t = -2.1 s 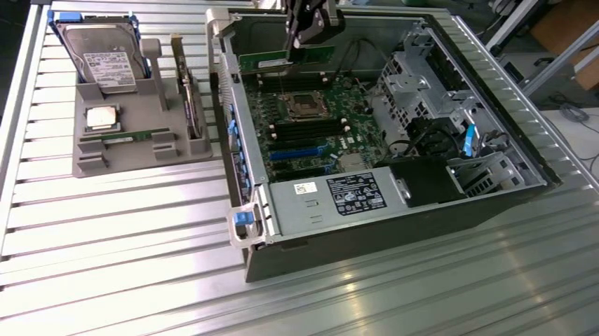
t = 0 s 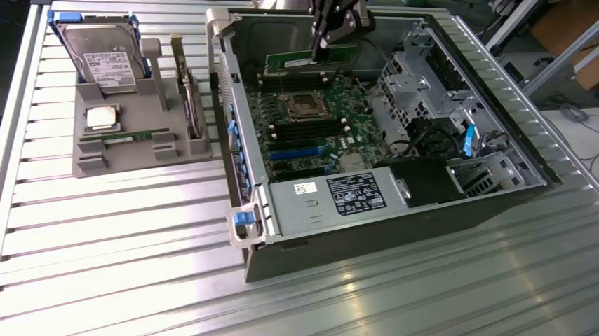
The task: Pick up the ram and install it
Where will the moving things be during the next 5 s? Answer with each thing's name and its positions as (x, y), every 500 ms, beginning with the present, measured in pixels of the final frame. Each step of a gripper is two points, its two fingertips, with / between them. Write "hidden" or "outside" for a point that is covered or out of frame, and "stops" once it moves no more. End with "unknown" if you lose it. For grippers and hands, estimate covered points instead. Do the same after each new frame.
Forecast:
green RAM stick: (311, 59) (315, 59) (320, 59) (326, 59) (332, 59) (336, 59) (339, 59) (343, 59) (346, 59) (349, 59) (355, 59)
gripper: (314, 54)/(315, 56) (319, 54)/(321, 56) (324, 54)/(326, 56) (330, 54)/(331, 56) (335, 54)/(337, 56) (339, 54)/(340, 56) (343, 54)/(344, 56) (347, 54)/(348, 56) (350, 54)/(351, 56) (354, 54)/(355, 56) (359, 54)/(361, 56)

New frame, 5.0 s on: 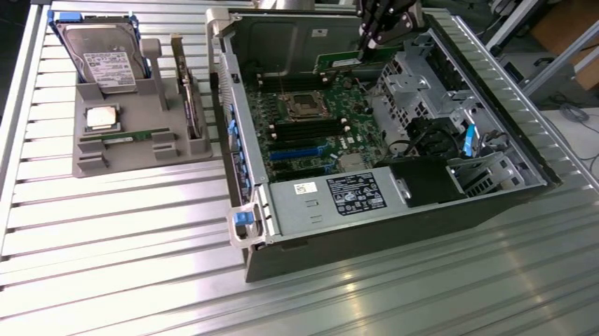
green RAM stick: (355, 59) (360, 59) (365, 59) (370, 59) (374, 59) (379, 59) (383, 59) (387, 59) (391, 60) (394, 60) (397, 60)
gripper: (359, 54)/(361, 56) (364, 54)/(365, 56) (369, 54)/(370, 56) (374, 54)/(376, 56) (379, 54)/(381, 56) (385, 54)/(387, 55) (389, 53)/(390, 55) (393, 53)/(395, 55) (397, 53)/(399, 55) (401, 53)/(403, 55) (404, 53)/(406, 55)

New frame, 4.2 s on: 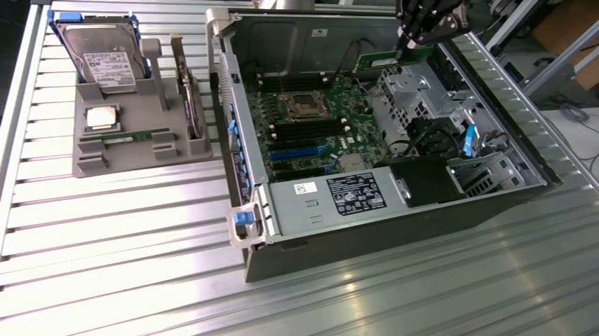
green RAM stick: (392, 60) (395, 60) (399, 60) stops
gripper: (399, 53)/(400, 55) (402, 53)/(404, 55) (406, 53)/(408, 55) stops

